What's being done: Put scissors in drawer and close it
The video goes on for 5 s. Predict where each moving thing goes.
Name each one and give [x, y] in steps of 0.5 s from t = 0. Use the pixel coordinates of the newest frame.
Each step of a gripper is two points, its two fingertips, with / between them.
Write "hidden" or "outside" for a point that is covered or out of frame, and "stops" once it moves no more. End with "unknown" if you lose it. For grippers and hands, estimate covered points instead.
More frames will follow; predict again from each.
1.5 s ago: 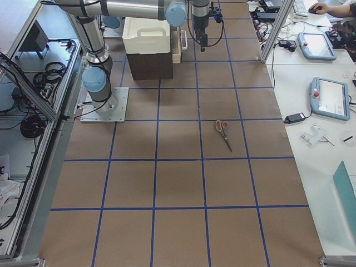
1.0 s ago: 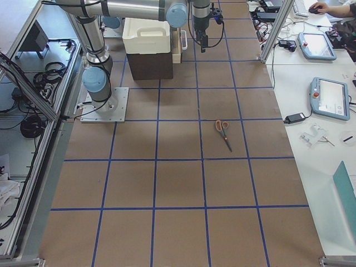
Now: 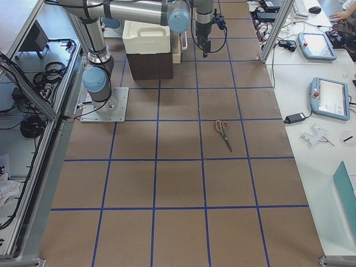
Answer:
robot's left gripper: outside outside outside [192, 3]/[197, 9] [189, 14]/[200, 19] [187, 25]/[200, 28] [190, 34]/[203, 36] [184, 39]/[197, 43] [184, 40]/[196, 44] [193, 41]/[206, 44] [201, 41]/[215, 42]
robot's right gripper: [200, 46]/[205, 57] [203, 51]/[209, 62] [204, 57]/[214, 67] [209, 75]/[223, 83] [213, 97]/[230, 101] [213, 113]/[229, 114] [214, 122]/[231, 121] [218, 129]/[234, 127] [219, 133]/[234, 130] [217, 134]/[232, 131] [216, 134]/[231, 132]

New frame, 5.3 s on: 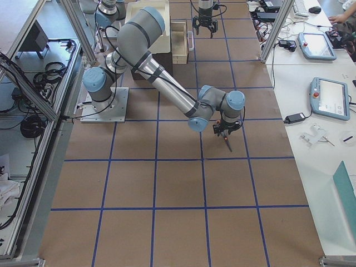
orange-handled scissors: [224, 132] [224, 131] [225, 129] [224, 120] [222, 103] [220, 87] [219, 83] [219, 79] [216, 72] [212, 63] [206, 54]
wooden drawer with white handle: [175, 43] [175, 43] [175, 43] [176, 43] [178, 43] [180, 43] [183, 43] [185, 44] stops
robot's left gripper: [200, 36]/[213, 38] [193, 30]/[199, 38] [184, 29]/[185, 38] [184, 34]/[185, 42] [193, 33]/[195, 41] [192, 30]/[194, 38] [191, 35]/[193, 43] [196, 35]/[198, 43] [198, 24]/[200, 31] [199, 2]/[201, 9] outside/[196, 3]
robot's right gripper: [217, 135]/[229, 133] [219, 136]/[225, 135] [221, 134]/[227, 133] [221, 120]/[226, 119] [218, 100]/[224, 99] [216, 87]/[222, 86] [215, 83]/[221, 83] [215, 81]/[221, 80] [214, 77]/[220, 76] [209, 66]/[215, 65] [202, 49]/[208, 49]

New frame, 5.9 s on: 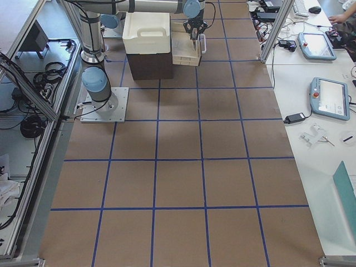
orange-handled scissors: [194, 38] [192, 39] [190, 40] [188, 41] [189, 42] stops
robot's left gripper: outside outside outside outside outside outside outside outside outside outside/[200, 3] [206, 14]/[207, 21]
robot's right gripper: [192, 39]/[197, 39] [188, 38]/[193, 38] [186, 40]/[190, 40] [184, 38]/[195, 39] [191, 36]/[205, 39] [203, 41]/[212, 49] [203, 41]/[209, 51] [200, 38]/[206, 48] [198, 36]/[203, 46] [197, 39]/[201, 49] [197, 42]/[200, 53]

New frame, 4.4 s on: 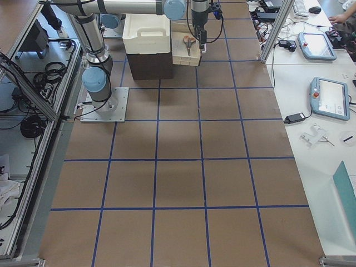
wooden drawer with white handle: [186, 44] [186, 44] [186, 44] [186, 44] [186, 44] [185, 44] [183, 44] [181, 43] [172, 43] [166, 43] [161, 42]
robot's left gripper: outside [203, 9]/[205, 15] [211, 27]/[213, 35] [214, 39]/[215, 48] [212, 45]/[213, 54] [208, 45]/[209, 54] [205, 45]/[205, 54] [200, 42]/[200, 52] [193, 39]/[193, 49] [184, 40]/[183, 49] [179, 38]/[177, 47]
robot's right gripper: [197, 37]/[201, 48] [197, 41]/[200, 53] [197, 41]/[200, 53] stops

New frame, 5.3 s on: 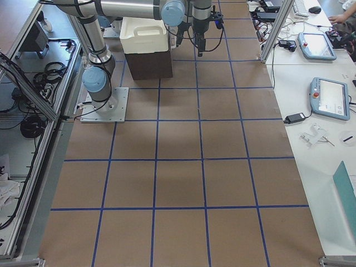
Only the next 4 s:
robot's left gripper: [178, 36]/[177, 46] [190, 29]/[190, 38] [192, 10]/[193, 18] outside/[183, 4] outside outside outside outside outside
robot's right gripper: [197, 45]/[200, 56] [197, 44]/[199, 56] [196, 44]/[198, 55] [193, 40]/[195, 52] stops

